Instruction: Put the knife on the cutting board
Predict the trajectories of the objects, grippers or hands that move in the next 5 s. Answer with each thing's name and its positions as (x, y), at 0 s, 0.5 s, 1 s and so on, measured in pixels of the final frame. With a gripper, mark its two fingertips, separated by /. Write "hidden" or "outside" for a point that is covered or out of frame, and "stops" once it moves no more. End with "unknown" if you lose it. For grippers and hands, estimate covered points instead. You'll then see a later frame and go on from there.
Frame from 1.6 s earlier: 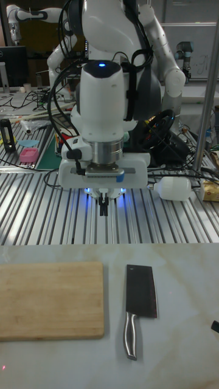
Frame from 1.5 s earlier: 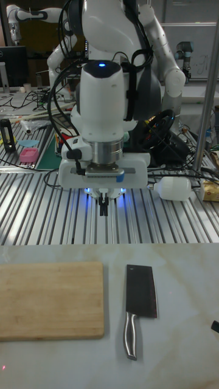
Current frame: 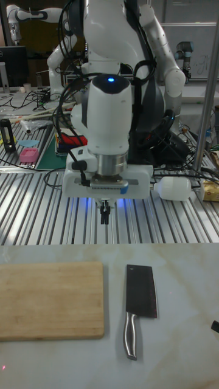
robot gripper: (102, 224)/(107, 224) (104, 229)/(108, 230) (105, 235)/(109, 236) (105, 239)/(109, 239) (105, 242)/(109, 242) (105, 242)/(109, 242) (105, 242)/(109, 242) (108, 247)/(112, 248) (112, 256)/(117, 257) (114, 267)/(119, 268) (117, 278)/(121, 278)

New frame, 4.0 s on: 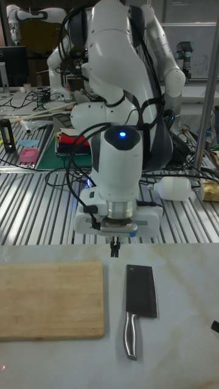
robot gripper: (112, 256)/(117, 257) (114, 267)/(119, 268) (117, 278)/(121, 278) (119, 289)/(123, 289) (121, 294)/(125, 295) (123, 299)/(127, 300) (125, 305)/(130, 305) (123, 306)/(133, 308) (120, 307)/(137, 310) (118, 308)/(140, 312) (116, 310)/(143, 315)

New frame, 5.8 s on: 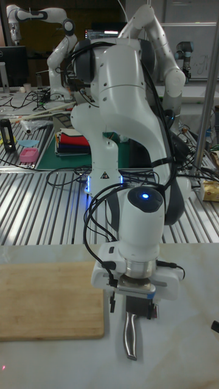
robot gripper: (112, 312)/(149, 319) (112, 316)/(150, 322) (113, 319)/(150, 326) (113, 323)/(151, 329) (112, 324)/(149, 329) (112, 324)/(149, 329) (112, 322)/(149, 328) (113, 321)/(149, 326) (113, 321)/(149, 326) (112, 322)/(148, 327) (115, 323)/(144, 327)

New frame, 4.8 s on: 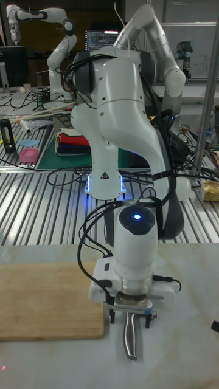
cleaver with steel handle: (138, 304) (138, 304) (138, 303) (137, 299) (135, 295) (127, 289) (120, 283) (107, 286) (92, 292) (78, 298) (74, 299)
robot gripper: (112, 322)/(147, 327) (120, 324)/(139, 326) (123, 322)/(136, 324) (123, 318)/(136, 320) (122, 314)/(134, 316) (114, 307)/(126, 309) (106, 301)/(118, 302) (94, 304)/(106, 305) (80, 310)/(92, 310) (67, 316)/(79, 315) (63, 317)/(75, 315)

